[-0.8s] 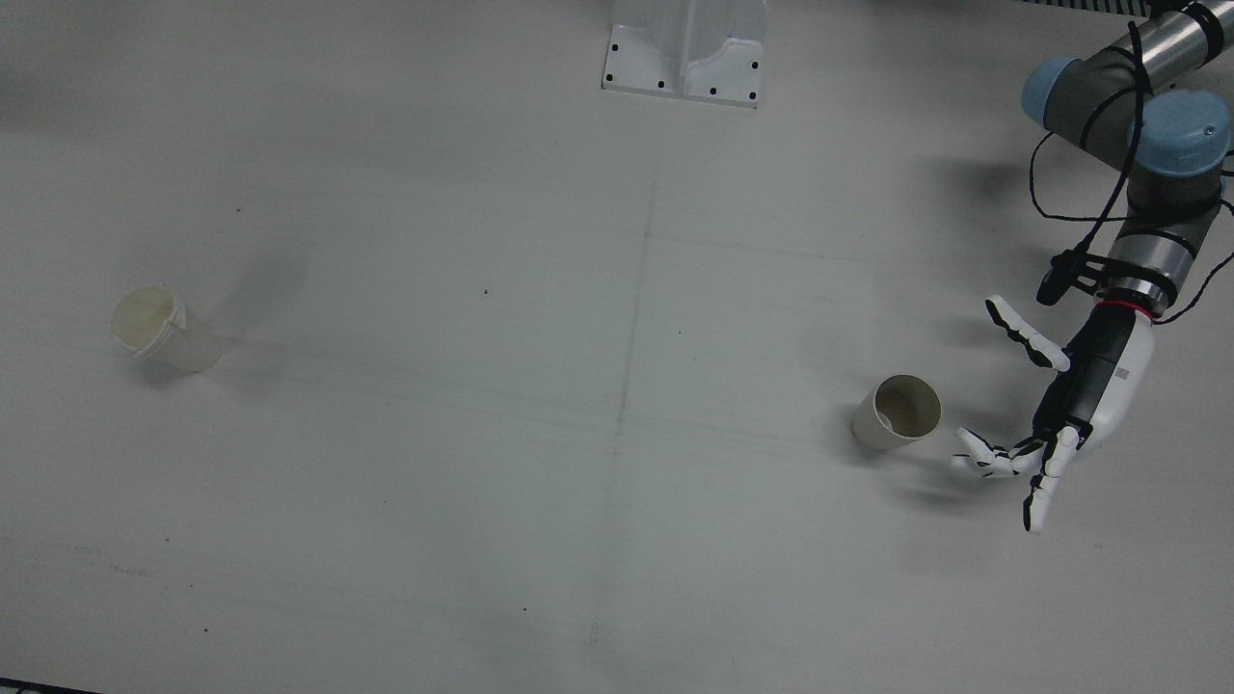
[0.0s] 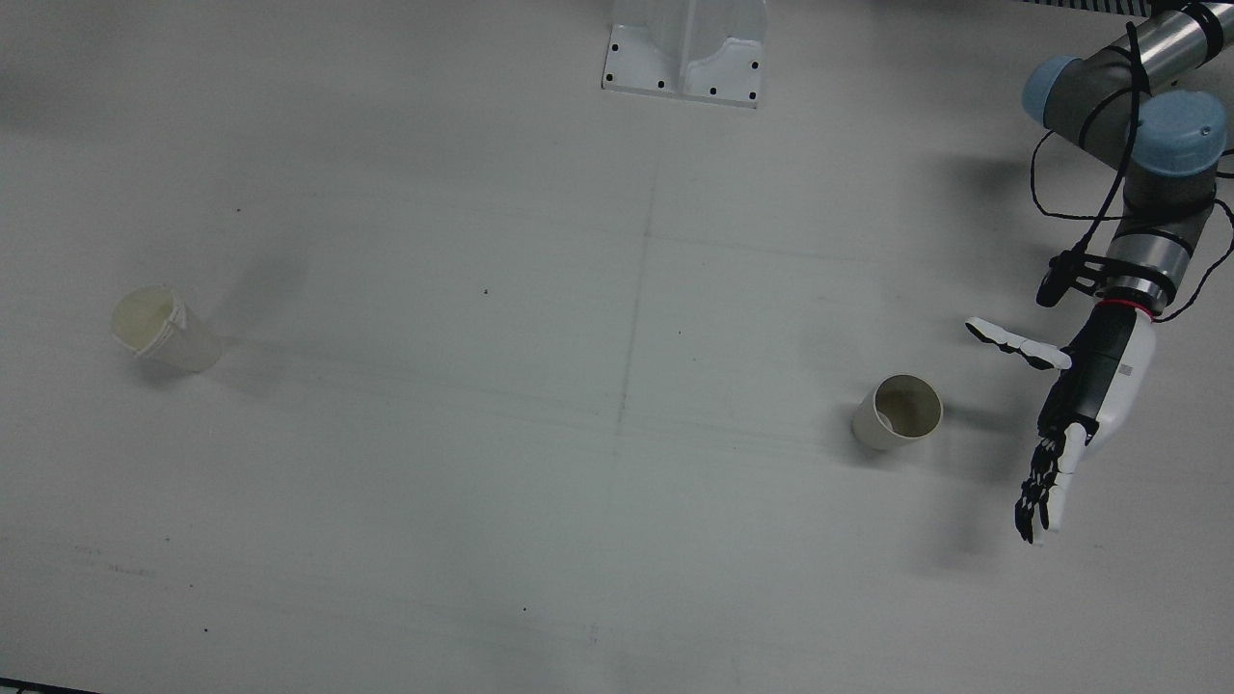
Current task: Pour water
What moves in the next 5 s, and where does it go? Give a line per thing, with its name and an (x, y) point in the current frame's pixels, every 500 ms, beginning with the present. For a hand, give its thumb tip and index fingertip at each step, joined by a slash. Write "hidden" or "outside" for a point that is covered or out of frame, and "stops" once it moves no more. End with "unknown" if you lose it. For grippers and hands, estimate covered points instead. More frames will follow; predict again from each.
beige cylindrical cup: (897, 413) (897, 413) (897, 413) (896, 412) (895, 411) (894, 411) (893, 411) (903, 401) (929, 396) (954, 391) (983, 387)
right robot hand: (968, 322)/(1051, 528) (939, 325)/(1011, 521) (910, 327)/(972, 514) (882, 330)/(934, 508) (861, 338)/(911, 514) (859, 353)/(905, 511) (856, 368)/(898, 507) (857, 372)/(892, 501) (877, 368)/(930, 508) (898, 365)/(967, 515) (923, 362)/(1004, 517)

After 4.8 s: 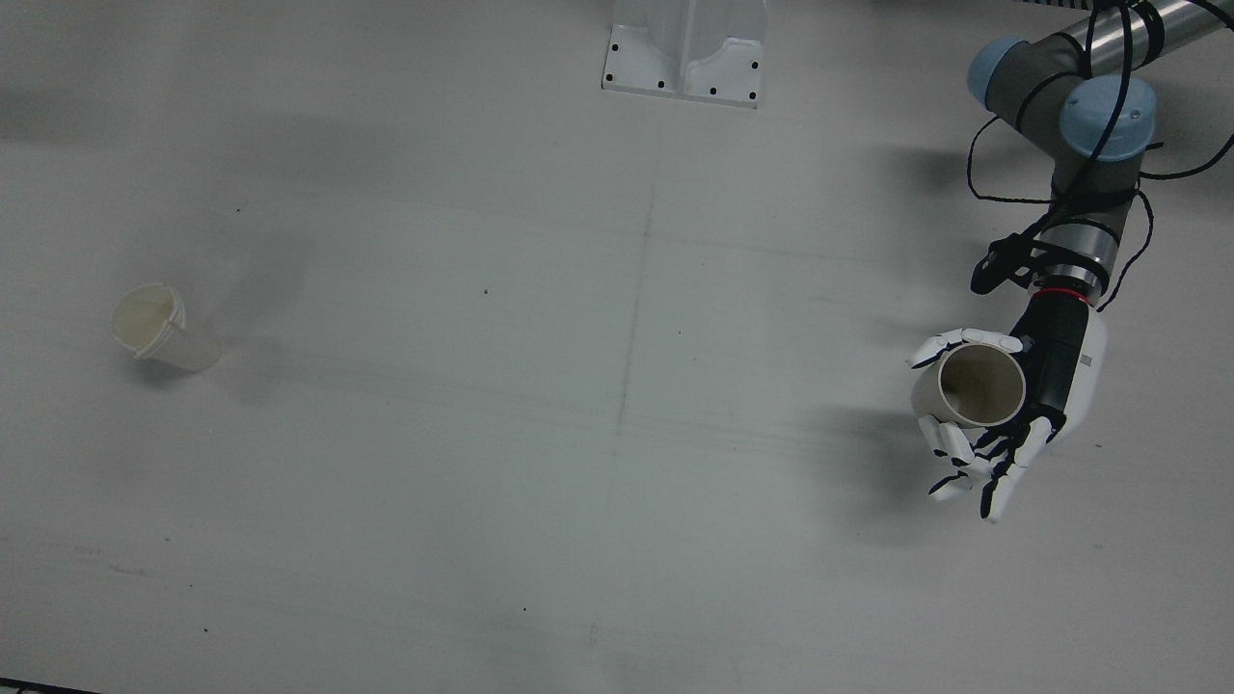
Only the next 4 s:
beige cylindrical cup: (970, 387) (1002, 385) (1034, 383) (1063, 382) (1068, 382) (1073, 382) stops
left robot hand: outside outside outside outside outside outside (227, 287)/(144, 388) (229, 295)/(170, 350) (209, 294)/(160, 327)
right robot hand: (910, 362)/(989, 519) (943, 361)/(1025, 515) (976, 360)/(1061, 511) (1005, 359)/(1094, 507) (1011, 359)/(1100, 507) (1017, 359)/(1106, 507) (1021, 359)/(1110, 507) (1024, 359)/(1112, 506) (1022, 353)/(1102, 497)

